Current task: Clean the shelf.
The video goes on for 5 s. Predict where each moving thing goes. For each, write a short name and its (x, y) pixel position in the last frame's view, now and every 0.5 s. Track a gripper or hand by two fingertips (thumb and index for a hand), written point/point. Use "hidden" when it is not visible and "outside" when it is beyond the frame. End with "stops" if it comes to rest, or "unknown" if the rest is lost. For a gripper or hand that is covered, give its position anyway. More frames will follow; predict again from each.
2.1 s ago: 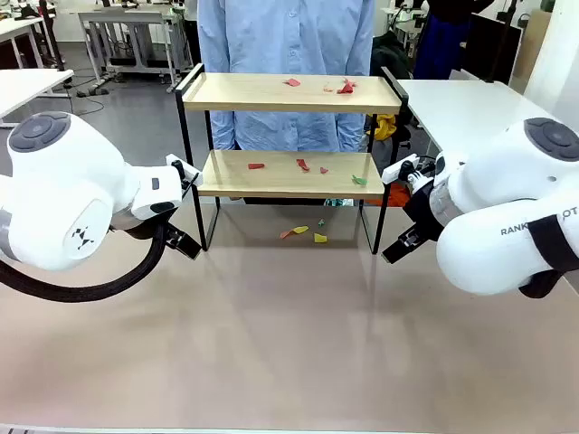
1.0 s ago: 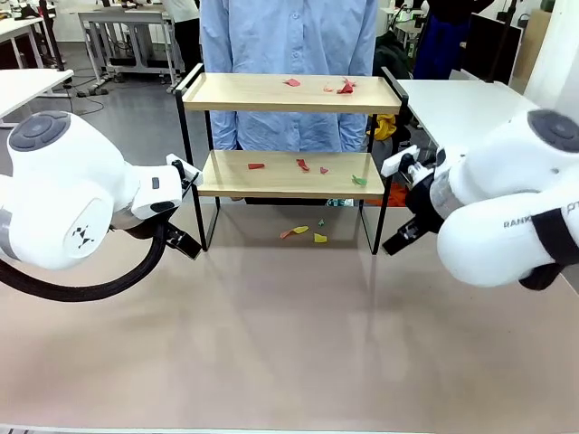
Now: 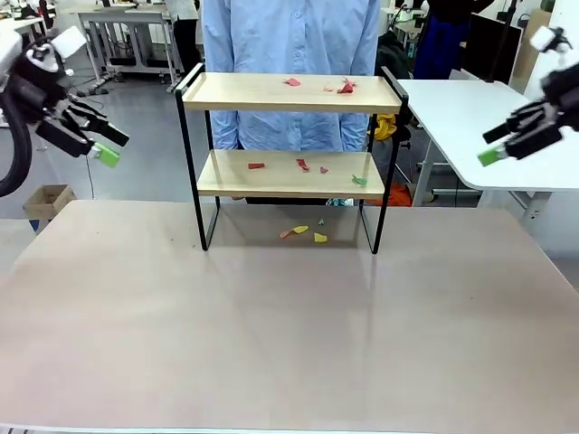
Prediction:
teal microfiber duster: (337, 201) (337, 201) (337, 201) (337, 201) (337, 201) (337, 201) (356, 184) (387, 156) (419, 128) (430, 116) (429, 115)
hand on the right: outside outside outside outside outside outside outside outside (415, 116)/(425, 122) (429, 110)/(442, 116) (428, 108)/(441, 114)
robot's left gripper: (122, 162)/(131, 143) (112, 170)/(126, 151) (112, 165)/(126, 145) (119, 172)/(132, 160) (118, 167)/(134, 149) (119, 173)/(133, 151) (116, 166)/(131, 146) stops
robot's right gripper: (482, 140)/(475, 157) (493, 161)/(495, 178) (496, 158)/(499, 175) (478, 156)/(487, 170) (476, 156)/(491, 175) (475, 152)/(490, 170) stops

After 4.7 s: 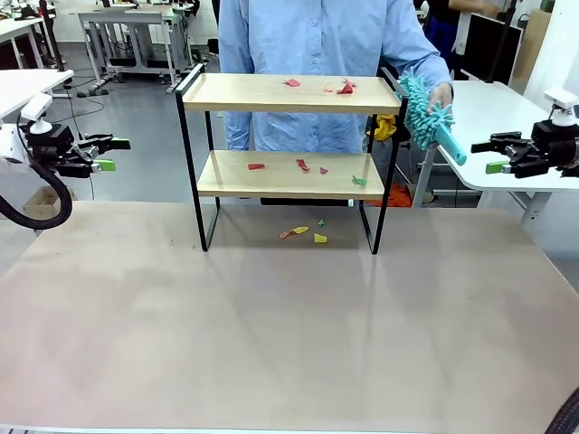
teal microfiber duster: (431, 118) (428, 113) (423, 110) (419, 107) (415, 106) (417, 105) (417, 107) (418, 106) (418, 105) stops
hand on the right: (429, 111)/(442, 117) (427, 107)/(440, 113) (422, 104)/(435, 110) (418, 101)/(431, 107) (414, 99)/(427, 105) (416, 99)/(429, 105) (416, 100)/(429, 107) (417, 99)/(430, 106) (418, 99)/(431, 105) (419, 98)/(432, 104) (423, 96)/(435, 102)
robot's right gripper: (472, 150)/(487, 167) (472, 150)/(487, 167) (517, 102)/(525, 117) (543, 53)/(524, 63) (489, 77)/(461, 84) (499, 76)/(469, 82) (473, 109)/(435, 112) (465, 119)/(426, 121) (457, 133)/(423, 135) (447, 135)/(427, 136) (443, 137)/(437, 137)

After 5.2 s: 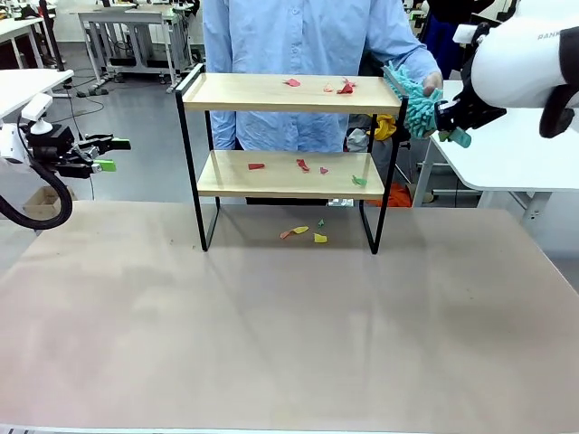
teal microfiber duster: (424, 108) (425, 108) (426, 110) (428, 115) (473, 137) (510, 190) (483, 254) (460, 267) stops
hand on the left: outside outside outside outside outside outside outside outside (281, 136)/(274, 143) (295, 145)/(285, 155) (296, 146)/(285, 156)
hand on the right: (425, 95)/(437, 100) (431, 143)/(438, 148) outside outside outside outside outside outside outside outside outside
robot's right gripper: (446, 138)/(441, 137) (448, 138)/(442, 138) (448, 141)/(442, 141) (448, 141)/(442, 141) (508, 151)/(503, 152) outside (570, 229)/(573, 233) (548, 234)/(551, 238) stops

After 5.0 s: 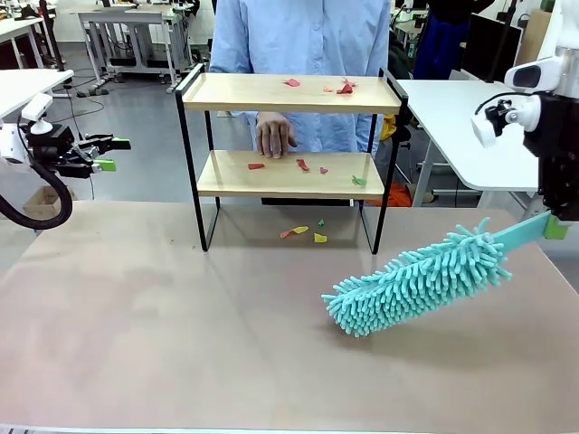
teal microfiber duster: (461, 267) (460, 267) (393, 205) (348, 175) (316, 165) (285, 156) (242, 152) (225, 152) (221, 156) (220, 160) (223, 163)
hand on the left: (296, 146)/(285, 156) (297, 146)/(285, 156) (272, 149)/(264, 159) outside outside outside outside outside outside outside outside
robot's right gripper: (550, 234)/(553, 238) (549, 233)/(552, 238) (481, 197)/(480, 201) (375, 167)/(368, 169) (353, 170)/(346, 171) (334, 170)/(327, 171) (254, 161)/(246, 160) (223, 169)/(216, 169) (219, 179)/(213, 178) (217, 187)/(210, 187) (221, 188)/(214, 187)

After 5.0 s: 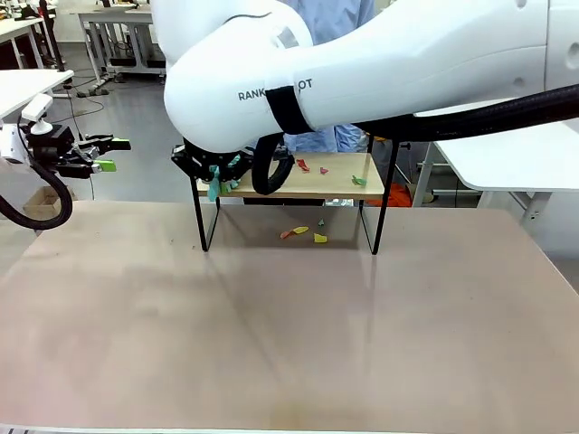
teal microfiber duster: (223, 163) (269, 163) (335, 167) (379, 168) (384, 159) (375, 156) (348, 161) (327, 181) (359, 253) (464, 301) (475, 307)
crumpled red paper scrap: (302, 165) hidden hidden hidden hidden (377, 216) (378, 225) (379, 231) hidden (379, 231) (379, 231)
small pink paper scrap: (324, 170) hidden hidden hidden hidden (371, 239) hidden hidden hidden hidden hidden
light green paper scrap: (359, 181) (359, 181) hidden hidden hidden (408, 252) stops
robot's right gripper: (221, 188)/(214, 187) (271, 199)/(265, 199) (342, 220)/(335, 220) (394, 220)/(388, 219) (390, 229)/(384, 228) (407, 181)/(400, 180) (397, 181)/(391, 181) (384, 209)/(381, 212) (439, 264)/(439, 268) (577, 298)/outside outside

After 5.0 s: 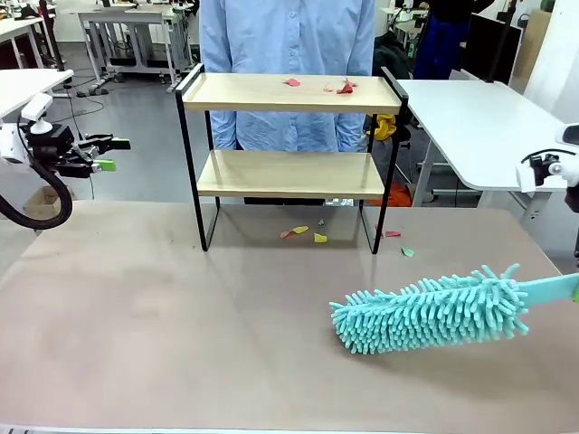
teal microfiber duster: (475, 307) (475, 307) (475, 307) (475, 307) (475, 307) (458, 288) (375, 197) (293, 105) (230, 28) (248, 9) (244, 5)
robot's right gripper: outside outside outside outside outside outside (544, 266)/(547, 271) (399, 154)/(396, 157) (270, 42)/(262, 40) (261, 35)/(253, 33) (259, 26)/(250, 24)

